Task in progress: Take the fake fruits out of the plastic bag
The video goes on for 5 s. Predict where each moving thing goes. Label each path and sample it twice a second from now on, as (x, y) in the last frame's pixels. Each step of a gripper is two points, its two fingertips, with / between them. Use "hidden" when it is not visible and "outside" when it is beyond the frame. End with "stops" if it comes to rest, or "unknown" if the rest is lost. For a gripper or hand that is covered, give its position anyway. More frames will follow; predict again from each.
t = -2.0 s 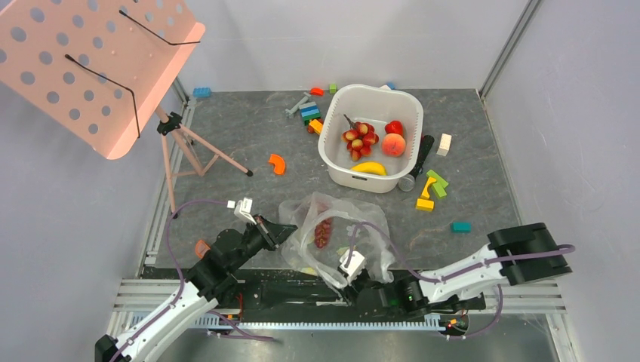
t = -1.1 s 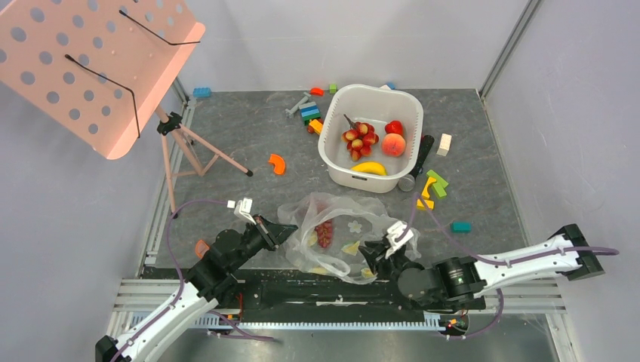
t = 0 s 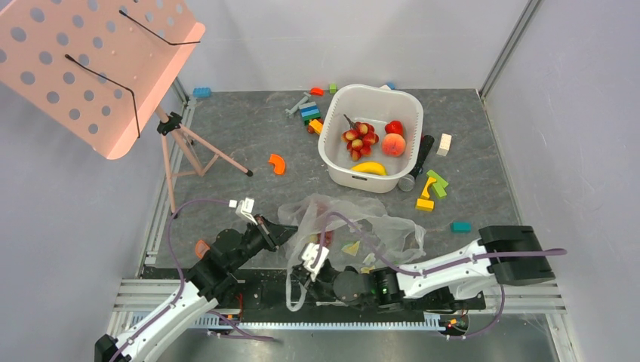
robot's left gripper: (297, 227)/(297, 227) (310, 232)/(310, 232) (309, 219)/(309, 219) (298, 230)/(298, 230) stops
robot's right gripper: (290, 271)/(292, 267) (273, 273)/(275, 269) (317, 256)/(320, 252) (336, 246)/(343, 238) (337, 237)/(345, 231) (324, 238)/(345, 224) (308, 235)/(330, 222) (313, 236)/(329, 226) (325, 230)/(334, 224) (352, 237)/(361, 230) (334, 247)/(353, 229)

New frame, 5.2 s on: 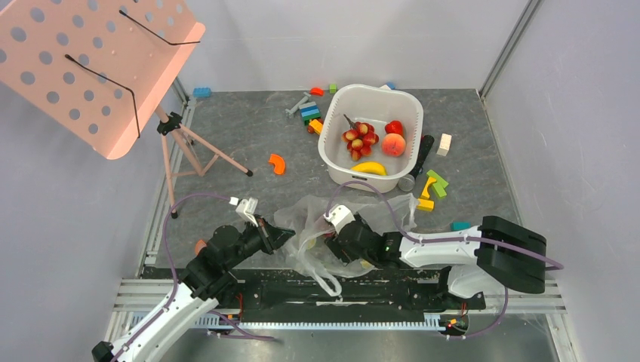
purple-red grape bunch: (336, 238) (340, 236) (350, 233) hidden hidden (357, 231) (360, 230) hidden hidden (360, 226) (356, 225)
robot's right gripper: (337, 249)/(353, 233) (347, 238)/(355, 231) (366, 232)/(376, 224) (348, 235)/(357, 225) (336, 268)/(338, 264) (342, 277)/(344, 274) (331, 264)/(336, 255) (341, 244)/(348, 235) (337, 247)/(346, 236) (338, 245)/(349, 233) (335, 241)/(344, 232)

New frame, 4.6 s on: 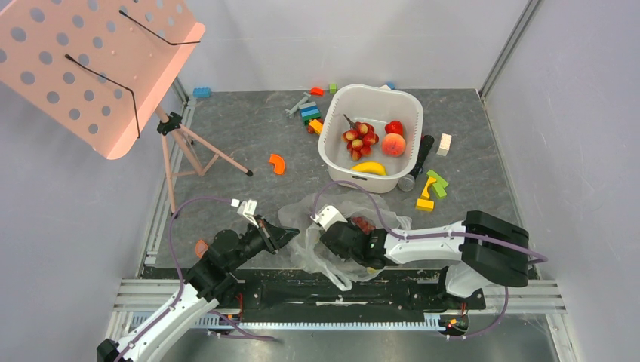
purple-red grape bunch: (359, 226) (355, 225) (353, 225) (345, 227) (349, 227) (352, 226) (350, 225) (351, 223) (353, 223) (354, 222) hidden
robot's right gripper: (338, 245)/(349, 233) (335, 239)/(341, 233) (341, 235)/(341, 235) (343, 227)/(344, 226) (323, 251)/(325, 249) (304, 280)/(305, 278) (300, 264)/(302, 261) (328, 245)/(330, 240) (326, 239)/(330, 229) (335, 237)/(342, 227) (343, 236)/(351, 227)

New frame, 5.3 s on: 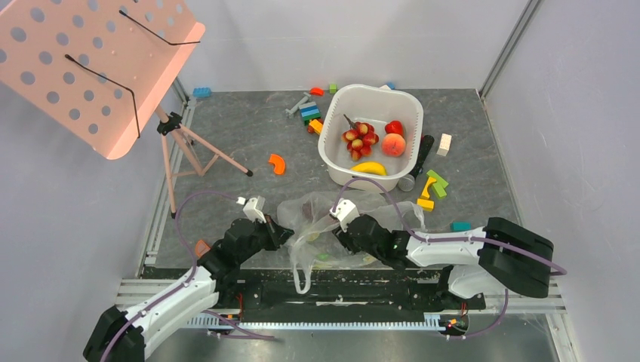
purple-red grape bunch: hidden hidden hidden (357, 224) (353, 227) (348, 229) (332, 230) (343, 221) (333, 229) stops
robot's left gripper: (292, 231)/(292, 231) (292, 230)/(292, 230) (292, 230)/(292, 230) (293, 229)/(293, 229) (289, 225)/(302, 226) (292, 204)/(304, 210) (313, 219)/(317, 225) (324, 219)/(329, 238) (326, 211)/(332, 233) (329, 210)/(334, 230) (333, 216)/(336, 230)
robot's right gripper: (339, 237)/(347, 228) (340, 232)/(345, 228) (347, 233)/(347, 233) (350, 229)/(350, 229) (349, 224)/(349, 224) (347, 219)/(347, 219) (341, 208)/(341, 208) (339, 200)/(339, 200) (336, 206)/(336, 206) stops

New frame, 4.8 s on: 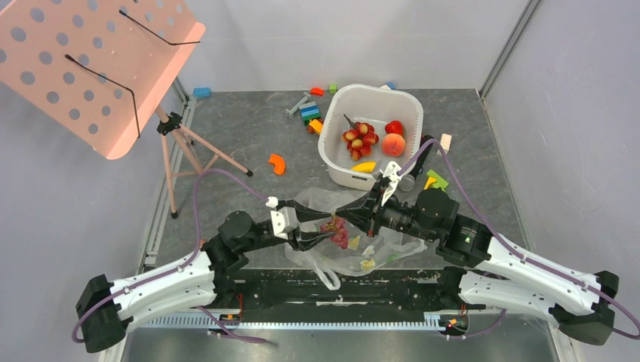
purple-red grape bunch: (336, 232) (333, 231) (338, 222) (353, 191) (361, 152) (367, 139) (366, 150) stops
robot's left gripper: (332, 215)/(336, 231) (336, 224)/(336, 224) (339, 220)/(339, 220) (358, 175)/(358, 175) (362, 110)/(362, 110) (377, 112)/(377, 112) (362, 114)/(377, 123) (342, 114)/(358, 122) (299, 166)/(318, 169) (285, 181)/(303, 180) (294, 193)/(305, 191)
robot's right gripper: (336, 210)/(336, 210) (336, 210)/(336, 210) (343, 208)/(352, 194) (388, 187)/(404, 176) (393, 196)/(412, 188) (392, 201)/(413, 193) (393, 202)/(414, 194) (360, 207)/(377, 191) (338, 239)/(349, 223) (334, 244)/(349, 230) (324, 236)/(342, 219)

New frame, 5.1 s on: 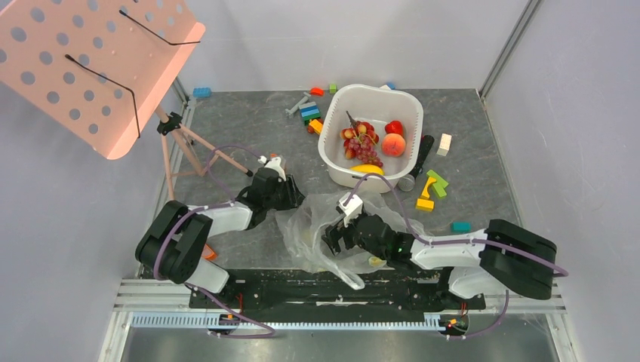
translucent plastic bag: (343, 235) (342, 236) (341, 238) (341, 239) (346, 238) (354, 239) stops
dark red plum: hidden hidden hidden hidden hidden (341, 237) (364, 232) (376, 219) (374, 192) hidden hidden
robot's left gripper: (295, 198)/(304, 197) (301, 203)/(308, 202) (309, 210)/(315, 210) (311, 213)/(317, 213) (310, 212)/(317, 212) (309, 212)/(317, 212) (308, 211)/(315, 211) (307, 209)/(315, 209) (300, 204)/(312, 205) (288, 191)/(309, 193) (274, 192)/(296, 202)
robot's right gripper: (322, 235)/(342, 217) (314, 240)/(331, 219) (304, 238)/(321, 217) (306, 233)/(315, 222) (317, 234)/(325, 225) (337, 240)/(345, 231) (360, 238)/(370, 228) (373, 228)/(383, 218) (369, 193)/(382, 184) (387, 139)/(400, 134) (377, 127)/(388, 124)

